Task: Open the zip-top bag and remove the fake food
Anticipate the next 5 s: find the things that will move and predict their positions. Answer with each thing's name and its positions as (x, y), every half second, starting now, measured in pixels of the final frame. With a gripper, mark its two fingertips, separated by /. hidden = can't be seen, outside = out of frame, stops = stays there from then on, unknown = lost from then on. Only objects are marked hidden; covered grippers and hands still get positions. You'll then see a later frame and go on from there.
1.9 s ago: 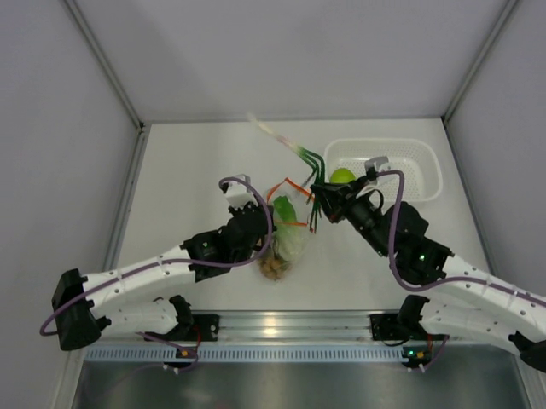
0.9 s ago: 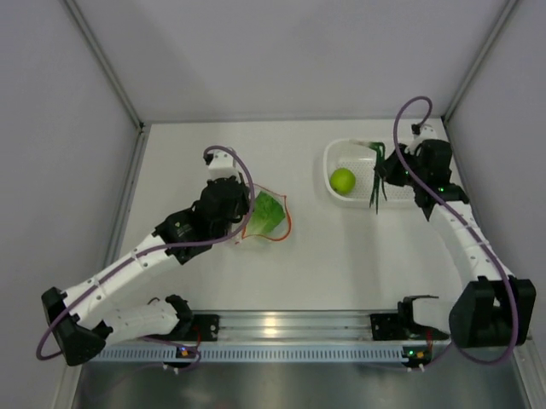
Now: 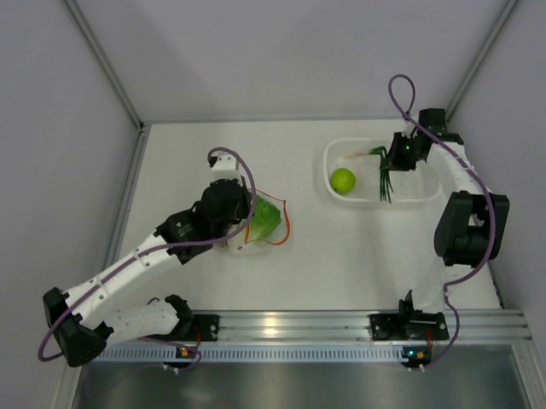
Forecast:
clear zip-top bag with orange zipper: (253, 222) (252, 223) (252, 223) (256, 223) (258, 224) (258, 224) (256, 226) (253, 230) (249, 234) (246, 236) (253, 234)
fake green onion: (376, 166) (382, 172) stops
fake lettuce head: (257, 223) (256, 224) (256, 224) (260, 224) (262, 224) (261, 225) (261, 228) (259, 231) (257, 233) (256, 234) (262, 233)
bunch of fake brown longans: (229, 233) (228, 234) (228, 234) (232, 235) (235, 237) (237, 240) (236, 243) (233, 247) (230, 253) (228, 256) (239, 257)
robot's right gripper: (382, 168)/(384, 169) (383, 164)/(397, 166) (375, 160)/(392, 161) (320, 192)/(335, 190) (275, 212)/(297, 207) (268, 209)/(289, 207) (263, 209)/(284, 213) (252, 208)/(280, 214) (243, 214)/(265, 220) (250, 217)/(252, 218) (256, 218)/(258, 218)

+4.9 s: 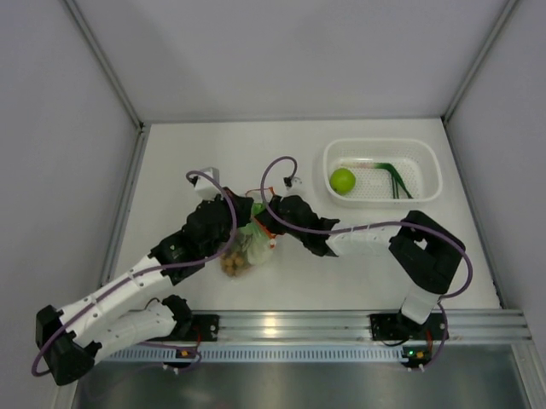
clear zip-top bag with orange zipper: (251, 235) (261, 232) (274, 228) (275, 228) (281, 224) (287, 221) (286, 224) (282, 224) (281, 222) (281, 221) (278, 218)
fake lettuce head: (259, 233) (269, 232) (282, 222) (283, 224) (286, 218) (286, 208) (281, 206) (279, 200) (297, 167) (340, 137) (376, 136)
bunch of fake brown longans: (235, 257) (248, 258) (265, 253) (264, 255) (277, 250) (293, 248) (294, 252) (288, 252) (287, 250) (285, 248) (281, 241)
robot's left gripper: (251, 199)/(251, 199) (258, 195)/(258, 195) (266, 204)/(266, 204) (259, 201)/(259, 201) (264, 198)/(264, 198) (255, 201)/(255, 201) (256, 204)/(256, 204) (257, 204)/(257, 204) (252, 205)/(252, 205) (249, 204)/(249, 204) (252, 200)/(252, 200)
robot's right gripper: (256, 218)/(258, 218) (257, 223)/(259, 223) (283, 209)/(286, 209) (284, 212)/(286, 212) (282, 208)/(284, 207) (299, 196)/(302, 195) (278, 204)/(279, 202) (279, 193)/(280, 192) (302, 167)/(304, 165) (353, 118)/(355, 118) (391, 120)/(393, 121)

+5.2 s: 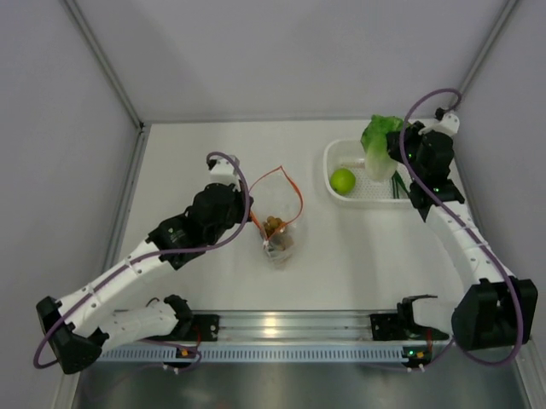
clear zip-top bag with orange zipper: (276, 216) (256, 209) (252, 210) (256, 210) (261, 211) (268, 212) (271, 217) (273, 218) stops
fake lettuce head: (381, 147) (376, 163) (374, 173) (382, 175) (385, 175) stops
bunch of fake brown longans: (277, 236) (246, 223) (240, 221) (244, 222) (247, 226) (252, 230) (256, 231) (260, 226) (265, 227) stops
robot's left gripper: (251, 199)/(251, 199) (238, 190)/(238, 190) (228, 190)/(228, 190) (235, 191)/(235, 191) (244, 190)/(244, 190) (263, 190)/(263, 190) (273, 193)/(273, 193) (277, 196)/(277, 196) (280, 193)/(280, 193) (273, 193)/(273, 193) (274, 192)/(274, 192)
robot's right gripper: (390, 133)/(392, 135) (381, 152)/(383, 153) (372, 159)/(385, 164) (369, 150)/(396, 161) (349, 153)/(365, 162) (306, 187)/(315, 187) (274, 212)/(283, 210) (266, 215)/(274, 211) (269, 217)/(277, 213) (262, 215)/(270, 212) (266, 212)/(268, 211)

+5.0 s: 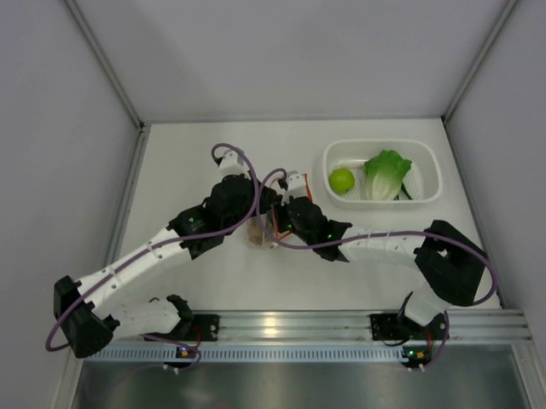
clear zip-top bag with orange zipper: (276, 215) (268, 220) (263, 219) (265, 217) (279, 214) (292, 213) (282, 205) (266, 195) (250, 200) (242, 203) (231, 206)
bunch of fake brown longans: (265, 225) (268, 222) (271, 213) (276, 206) (282, 194) (288, 177) (292, 167) (311, 154) (350, 154) (364, 156) (359, 161)
robot's left gripper: (274, 193)/(274, 193) (270, 195)/(270, 195) (262, 195)/(262, 195) (258, 194)/(258, 194) (257, 194)/(257, 194) (263, 198)/(263, 198) (258, 195)/(258, 195) (246, 185)/(246, 185) (237, 187)/(237, 187) (227, 190)/(227, 190) (220, 193)/(220, 193)
robot's right gripper: (267, 212)/(268, 211) (272, 208)/(272, 207) (282, 205)/(283, 204) (290, 199)/(290, 199) (300, 186)/(301, 186) (313, 171)/(313, 171) (311, 168)/(311, 168) (341, 147)/(342, 147) (374, 146)/(375, 146) (380, 143)/(381, 144) (372, 152)/(384, 158)

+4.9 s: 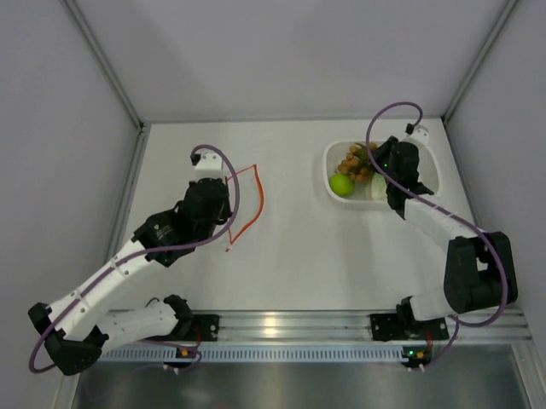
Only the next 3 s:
clear zip-top bag with orange zipper: (234, 207) (219, 200) (213, 194) (218, 199) (227, 201) stops
robot's left gripper: (223, 194)/(223, 194) (210, 189)/(210, 189) (208, 182)/(208, 182) (228, 177)/(228, 177) (212, 169)/(242, 165) (167, 203)/(200, 193) (137, 223)/(171, 214)
robot's right gripper: (373, 151)/(377, 153) (380, 155)/(398, 166) (394, 163)/(419, 174) (388, 184)/(418, 192) (386, 192)/(418, 196) (394, 191)/(429, 193) (403, 204)/(440, 205)

